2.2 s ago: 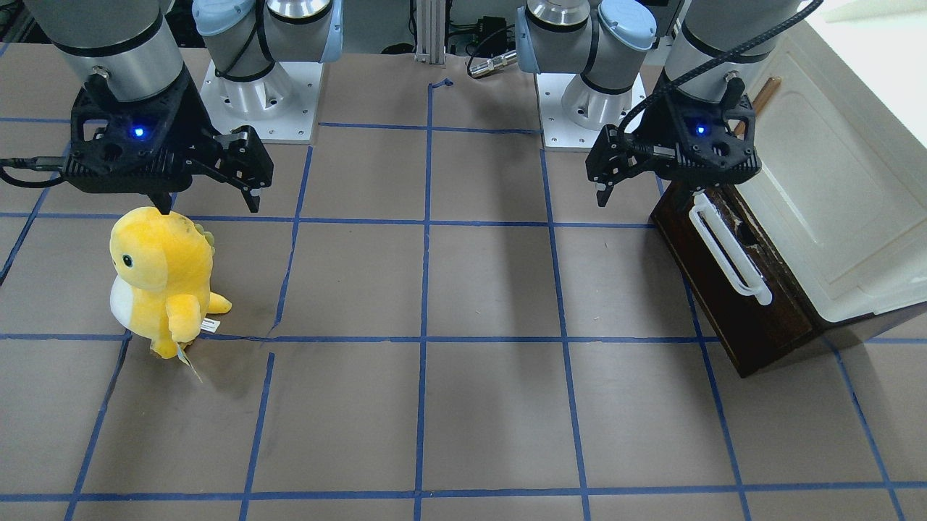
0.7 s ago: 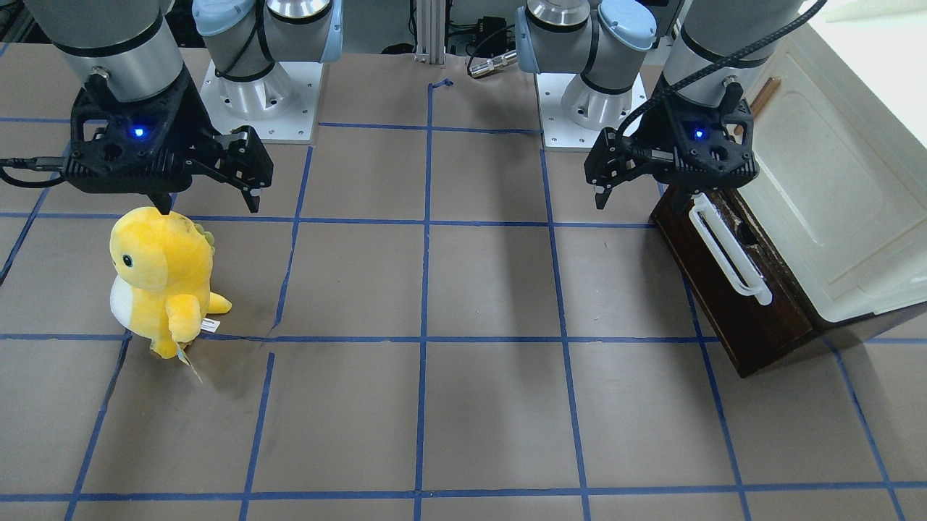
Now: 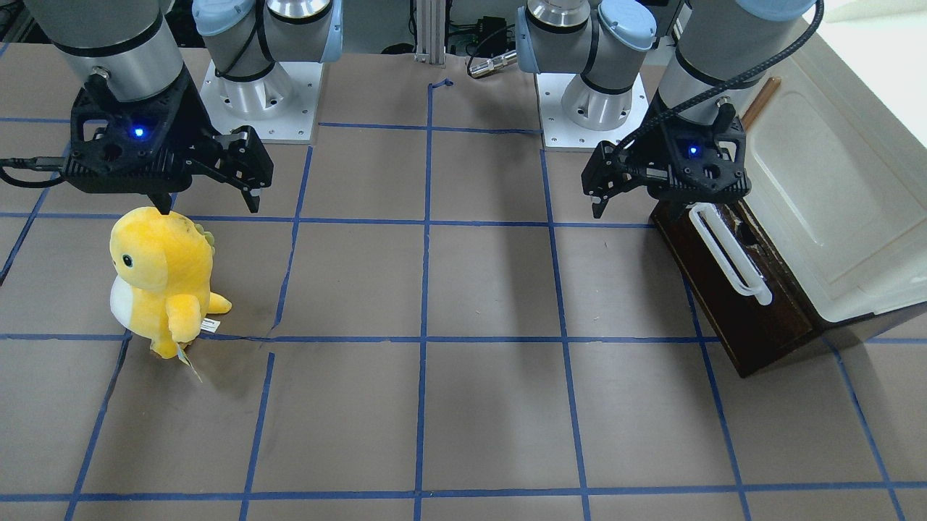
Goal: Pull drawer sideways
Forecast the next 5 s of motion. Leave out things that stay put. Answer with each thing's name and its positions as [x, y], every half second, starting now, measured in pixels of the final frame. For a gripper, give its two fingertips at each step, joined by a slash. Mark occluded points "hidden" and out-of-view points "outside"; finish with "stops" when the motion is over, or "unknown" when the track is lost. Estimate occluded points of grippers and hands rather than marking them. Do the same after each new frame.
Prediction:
robot's left gripper: [666, 218]/[598, 216] [681, 229]/[611, 229] [687, 228]/[618, 238] [694, 228]/[631, 250] [704, 233]/[649, 260] [724, 248]/[671, 275] [732, 253]/[683, 279] [733, 254]/[690, 278] [729, 256]/[693, 277] [730, 257]/[697, 275] [730, 258]/[702, 274]

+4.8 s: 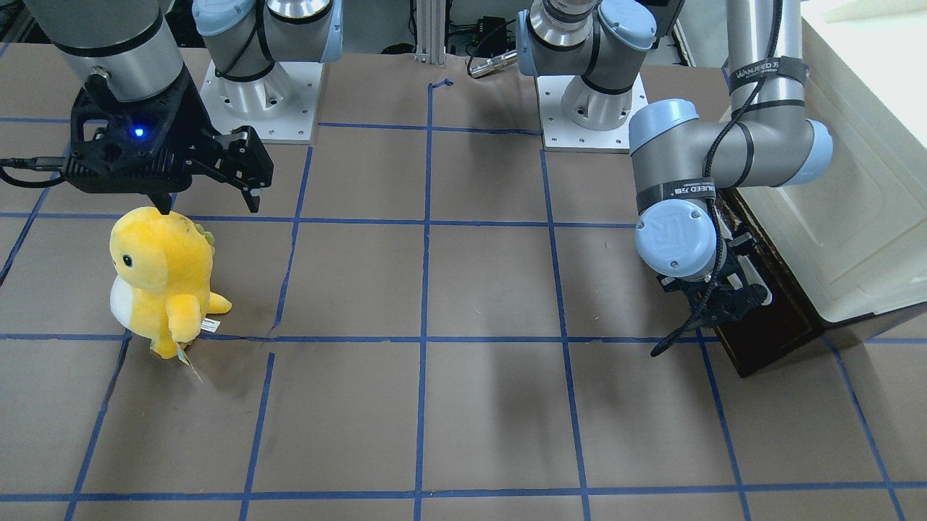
robot's left gripper: [730, 258]/[699, 274] [730, 259]/[704, 273] [729, 259]/[708, 271] [728, 260]/[720, 265] [731, 262]/[723, 267] [730, 266]/[721, 271] [724, 267]/[715, 272] [721, 267]/[713, 272] stops

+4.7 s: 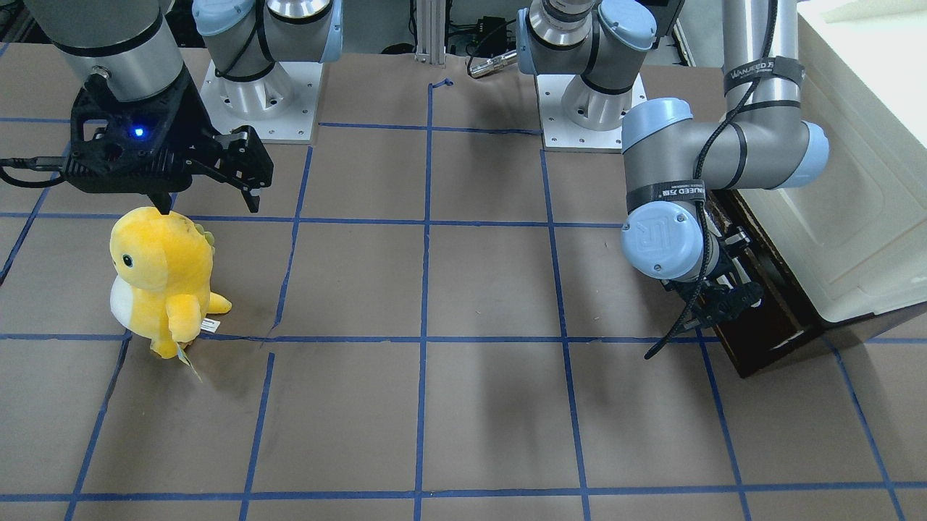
dark wooden drawer with white handle: [755, 272] [752, 272] [750, 272] [746, 272] [740, 272] [734, 272] [728, 272] [724, 272] [720, 272] stops
robot's left gripper: [718, 261]/[710, 266] [714, 261]/[706, 266] [712, 262]/[704, 267] [705, 263]/[697, 269] [697, 266]/[689, 271] [686, 269]/[678, 274] [681, 270]/[673, 275] [672, 273]/[664, 278] [671, 274]/[663, 279] [665, 273]/[657, 279] [659, 276]/[651, 282]

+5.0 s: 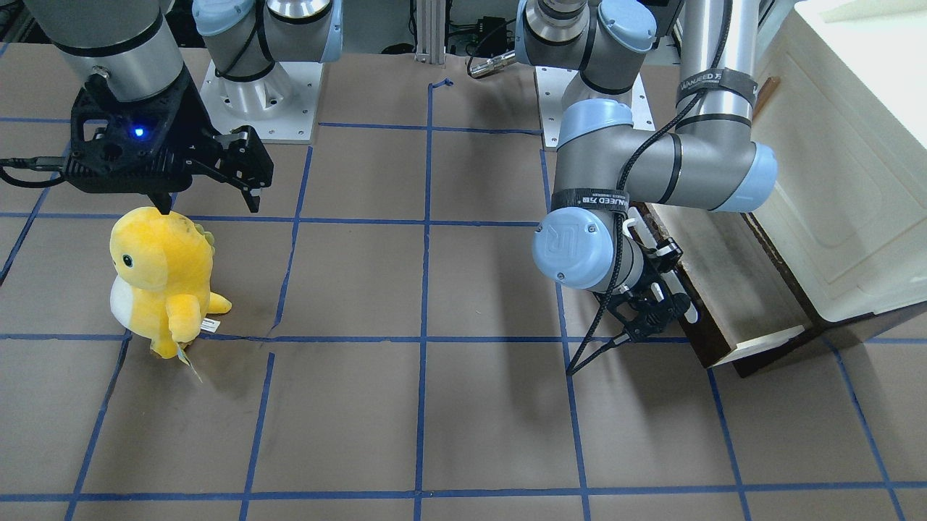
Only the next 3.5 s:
robot's left gripper: [658, 277]/[650, 282] [653, 279]/[644, 285] [662, 268]/[623, 294] [647, 261]/[585, 286] [626, 257]/[555, 267] [674, 228]/[601, 233] [711, 214]/[638, 211] [704, 209]/[633, 206]

